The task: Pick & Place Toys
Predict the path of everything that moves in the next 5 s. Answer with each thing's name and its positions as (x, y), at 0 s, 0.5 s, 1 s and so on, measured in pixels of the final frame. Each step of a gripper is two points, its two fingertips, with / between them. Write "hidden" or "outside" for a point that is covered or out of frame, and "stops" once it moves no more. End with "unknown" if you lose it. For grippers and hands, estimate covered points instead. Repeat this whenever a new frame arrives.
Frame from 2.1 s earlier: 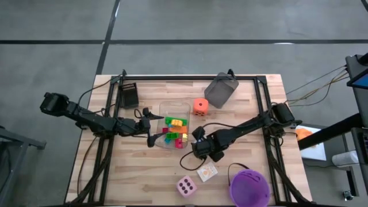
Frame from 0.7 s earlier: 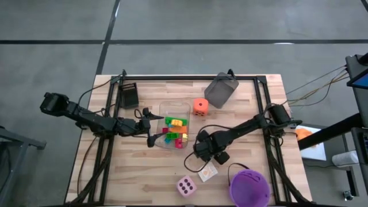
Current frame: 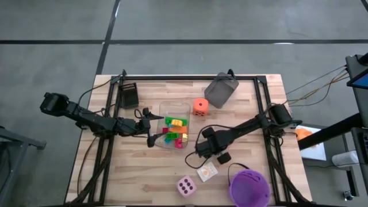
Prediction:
white and blue card box: hidden (200, 154) (204, 141) (198, 128) (181, 121) (177, 119) (176, 120) (176, 121) (176, 122) (168, 119) (153, 106)
robot's left gripper: (164, 118)/(167, 132) (164, 118)/(167, 133) (164, 118)/(166, 133) (158, 114)/(160, 128) (161, 115)/(163, 129) (164, 114)/(167, 128) (172, 115)/(175, 130) (176, 116)/(179, 130) (177, 122)/(178, 125) (171, 121)/(171, 123) (154, 108)/(155, 110)
robot's right gripper: (214, 147)/(214, 146) (198, 156)/(197, 155) (199, 142)/(198, 140) (194, 130)/(194, 128) (176, 123)/(176, 121) (172, 120)/(172, 118) (172, 121)/(172, 120) (172, 123)/(172, 121) (172, 124)/(172, 122) (175, 128)/(174, 117) (194, 131)/(192, 119)

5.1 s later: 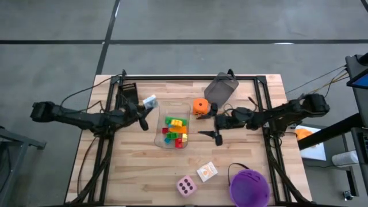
white and blue card box: (150, 102) (141, 94) (135, 92) (132, 92) (130, 92) stops
white and orange card box: (207, 171) (207, 171) (207, 171) (207, 171) (207, 171) (207, 171) (207, 171) (207, 171) hidden hidden (200, 148)
robot's left gripper: (151, 105)/(153, 107) (142, 99)/(143, 99) (135, 97)/(137, 98) (129, 98)/(131, 98) (126, 97)/(136, 100) (136, 91)/(147, 97) (159, 108)/(162, 120) (159, 112)/(161, 124) stops
robot's right gripper: (198, 131)/(196, 119) (205, 131)/(204, 119) (205, 131)/(204, 120) (205, 131)/(204, 120) (205, 131)/(204, 120) (205, 132)/(204, 120) (204, 145)/(202, 134) (209, 166)/(206, 156) (206, 165)/(205, 163) (201, 142)/(201, 142) (201, 148)/(201, 148)

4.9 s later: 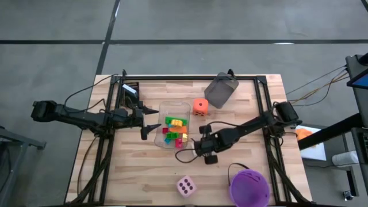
robot's right gripper: (201, 145)/(201, 145) (202, 153)/(202, 153) (205, 162)/(205, 162) (205, 161)/(205, 161) (202, 157)/(202, 157) (203, 159)/(203, 159) (204, 162)/(204, 162) (205, 162)/(205, 162) (204, 154)/(204, 154) (206, 153)/(202, 140) (209, 155)/(205, 142)

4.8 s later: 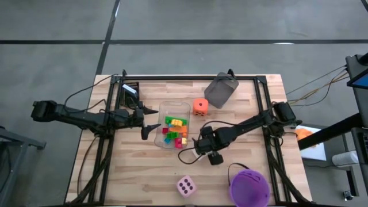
white and orange card box: (201, 151) (201, 151) (201, 151) hidden (194, 134) (191, 120) (189, 115) (189, 115) (189, 114) (189, 114) (181, 111)
robot's left gripper: (159, 112)/(161, 124) (159, 112)/(161, 124) (158, 112)/(161, 125) (158, 112)/(161, 125) (159, 111)/(162, 122) (159, 109)/(160, 119) (171, 111)/(173, 121) (184, 111)/(189, 120) (185, 113)/(187, 117) (186, 115)/(186, 116) (181, 114)/(182, 115)
robot's right gripper: (208, 153)/(205, 141) (207, 156)/(202, 142) (207, 157)/(202, 146) (204, 154)/(201, 144) (200, 140)/(200, 130) (195, 123)/(196, 113) (192, 119)/(194, 110) (193, 119)/(194, 109) (192, 119)/(194, 109) (191, 119)/(193, 108) (192, 122)/(194, 109)

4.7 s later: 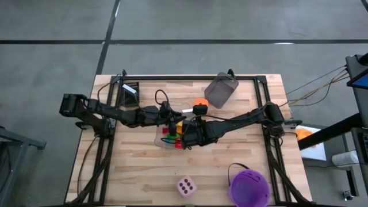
white and orange card box: (189, 114) (177, 109) (165, 104) (154, 99) (146, 98) (138, 98) (133, 95) (130, 93) stops
robot's left gripper: (185, 115)/(185, 117) (175, 112)/(176, 114) (159, 108)/(160, 110) (149, 101)/(150, 103) (143, 100)/(144, 101) (134, 100)/(135, 101) (127, 98)/(129, 99) (125, 99)/(128, 99) (123, 97)/(132, 100) (131, 92)/(140, 96) (154, 107)/(159, 116)
robot's right gripper: (192, 120)/(194, 107) (189, 129)/(192, 115) (166, 177)/(159, 159) (187, 169)/(182, 152) (211, 156)/(207, 137) (209, 154)/(206, 136) stops

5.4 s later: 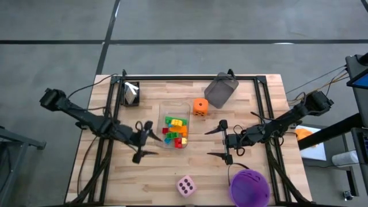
pink die: (186, 186) (186, 186) (186, 186) (186, 186) (187, 186) (188, 183) (191, 178) (193, 172) (196, 164) (197, 142) (198, 112)
robot's left gripper: (163, 141)/(159, 153) (173, 156)/(167, 169) (179, 173)/(169, 186) (183, 175)/(174, 187) (185, 179)/(176, 192) (191, 177)/(181, 189) (190, 175)/(186, 180) (188, 171)/(188, 172) (189, 164)/(189, 164) (187, 142)/(187, 142) (187, 111)/(187, 111)
robot's right gripper: (207, 153)/(205, 135) (207, 152)/(205, 134) (206, 151)/(205, 133) (206, 149)/(205, 131) (205, 146)/(205, 129) (205, 145)/(205, 128) (205, 145)/(205, 128) (205, 145)/(205, 128) (205, 147)/(206, 130) (212, 157)/(209, 138) (210, 135)/(213, 119)

